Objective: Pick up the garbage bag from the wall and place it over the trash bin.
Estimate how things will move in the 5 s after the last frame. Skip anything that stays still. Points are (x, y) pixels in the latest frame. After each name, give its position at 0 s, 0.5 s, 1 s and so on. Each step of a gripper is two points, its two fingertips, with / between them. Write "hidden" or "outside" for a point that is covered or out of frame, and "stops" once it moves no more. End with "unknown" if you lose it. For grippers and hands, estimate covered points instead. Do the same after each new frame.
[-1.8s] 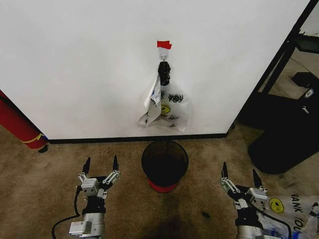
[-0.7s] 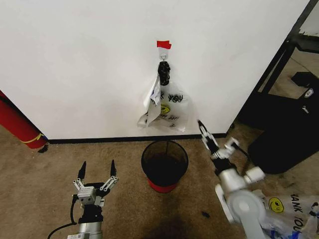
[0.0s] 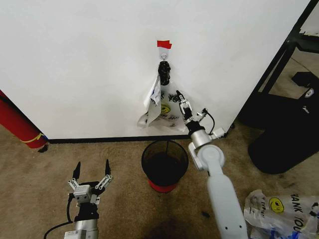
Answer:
right gripper: (177, 90)/(180, 101) (169, 83)/(172, 94) (167, 83)/(171, 93) (167, 82)/(169, 91) (166, 82)/(168, 89) (165, 82)/(167, 87) (165, 84)/(167, 87) (162, 79)/(166, 88) (163, 78)/(165, 83) (165, 79)/(166, 80) (160, 89)/(161, 90)

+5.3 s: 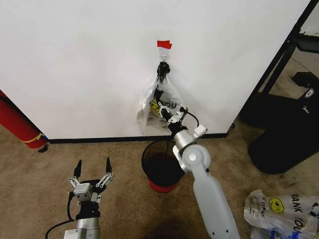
translucent plastic bag with blue handles: (160, 107) (164, 106) (175, 108) (183, 115) (181, 115) (170, 115) (164, 113) (162, 113) stops
left gripper: (81, 159)/(108, 157) (86, 159)/(113, 158) (91, 158)/(118, 157) (94, 155)/(121, 155) (96, 152)/(122, 153) (101, 146)/(125, 146) (121, 132)/(142, 130) (137, 122)/(152, 120) (144, 119)/(152, 118) (145, 118)/(149, 117) (145, 116)/(147, 116)
right gripper: (156, 96)/(157, 97) (167, 115)/(168, 115) (189, 140)/(191, 140) (209, 158)/(211, 158) (213, 183)/(215, 183) (213, 198)/(216, 198) (225, 173)/(233, 173) (223, 159)/(244, 161) (217, 156)/(245, 159) (218, 155)/(247, 159) (219, 153)/(247, 157)

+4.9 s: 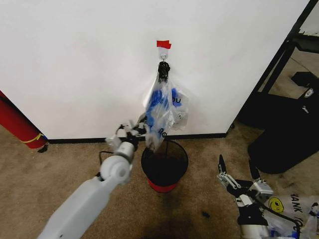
translucent plastic bag with blue handles: (161, 113) (162, 114) (163, 115) (164, 116) (164, 116) (166, 115) (170, 114) (174, 113) (177, 112) (173, 114) (170, 115)
left gripper: (145, 117)/(147, 117) (147, 114)/(149, 114) (150, 111)/(151, 111) (151, 110)/(152, 110) (150, 109)/(151, 109) (149, 109)/(151, 109) (148, 109)/(150, 110) (147, 110)/(148, 110) (147, 110)/(148, 111) (151, 112)/(152, 112) (152, 112)/(154, 113)
right gripper: (220, 154)/(249, 159) (208, 143)/(234, 140) (196, 132)/(220, 122) (170, 130)/(188, 113) (158, 127)/(172, 115) (170, 127)/(176, 121) (184, 125)/(189, 121) (198, 124)/(201, 122) (204, 124)/(208, 122) (179, 129)/(196, 119) (165, 129)/(187, 119)

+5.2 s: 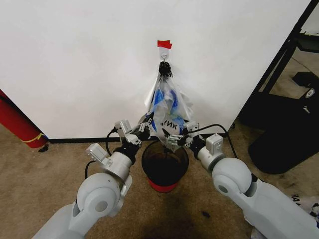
translucent plastic bag with blue handles: (170, 115) (170, 114) (170, 113) (173, 114) (177, 116) (177, 137) (177, 136) (175, 140) (172, 146) (169, 152) (168, 156)
left gripper: (153, 112)/(154, 113) (153, 112)/(154, 113) (153, 112)/(154, 113) (146, 119)/(148, 119) (138, 126)/(140, 127) (131, 130)/(133, 130) (125, 109)/(126, 110) (124, 118)/(126, 119) (125, 134)/(127, 135) (126, 150)/(128, 151) (128, 164)/(129, 165)
right gripper: (162, 128)/(183, 119) (170, 125)/(182, 119) (177, 122)/(181, 120) (195, 123)/(196, 122) (214, 126)/(216, 125) (223, 135)/(225, 135) (230, 114)/(232, 113) (223, 122)/(225, 121) (213, 137)/(215, 136) (202, 152)/(204, 151) (200, 164)/(202, 164)

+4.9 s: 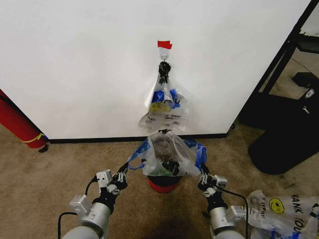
translucent plastic bag with blue handles: (168, 155) (168, 159) (167, 166) (167, 170) (168, 169) (169, 168) (169, 169) (169, 169) (169, 169) (169, 169) (172, 170)
left gripper: (127, 162)/(129, 162) (130, 173)/(132, 173) (127, 181)/(129, 182) (129, 183)/(131, 183) (127, 181)/(132, 182) (123, 169)/(134, 171) (120, 147)/(136, 152) (124, 135)/(141, 142) (138, 138)/(148, 143) (152, 141)/(156, 145) (161, 143)/(161, 146)
right gripper: (201, 163)/(203, 163) (199, 168)/(201, 167) (198, 179)/(200, 178) (197, 174)/(199, 173) (199, 170)/(205, 170) (206, 166)/(220, 166) (214, 159)/(239, 161) (220, 154)/(252, 158) (223, 154)/(256, 159) (227, 154)/(259, 159) (229, 154)/(261, 159)

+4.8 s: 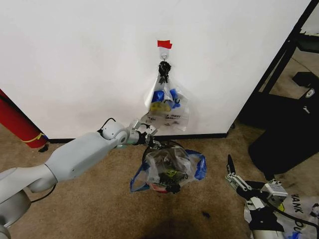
translucent plastic bag with blue handles: (169, 169) (175, 171) (170, 167) (165, 163) (164, 161) (167, 162) (164, 165) stops
black mesh trash bin with red base: (165, 166) (169, 167) (161, 164) (153, 161) (150, 161) (154, 164) (153, 166) stops
left gripper: (160, 142)/(160, 146) (161, 143)/(161, 145) (148, 146)/(149, 148) (135, 149)/(137, 151) (129, 153)/(131, 155) (133, 157)/(135, 159) (125, 151)/(136, 153) (107, 144)/(127, 143) (107, 143)/(129, 143) (112, 143)/(133, 146) (116, 143)/(138, 148)
right gripper: (229, 154)/(262, 159) (228, 154)/(261, 159) (227, 153)/(258, 158) (225, 152)/(254, 157) (223, 151)/(251, 157) (223, 153)/(250, 158) (220, 156)/(249, 161) (211, 168)/(235, 173) (195, 167)/(216, 169) (179, 163)/(196, 159) (162, 159)/(175, 150)

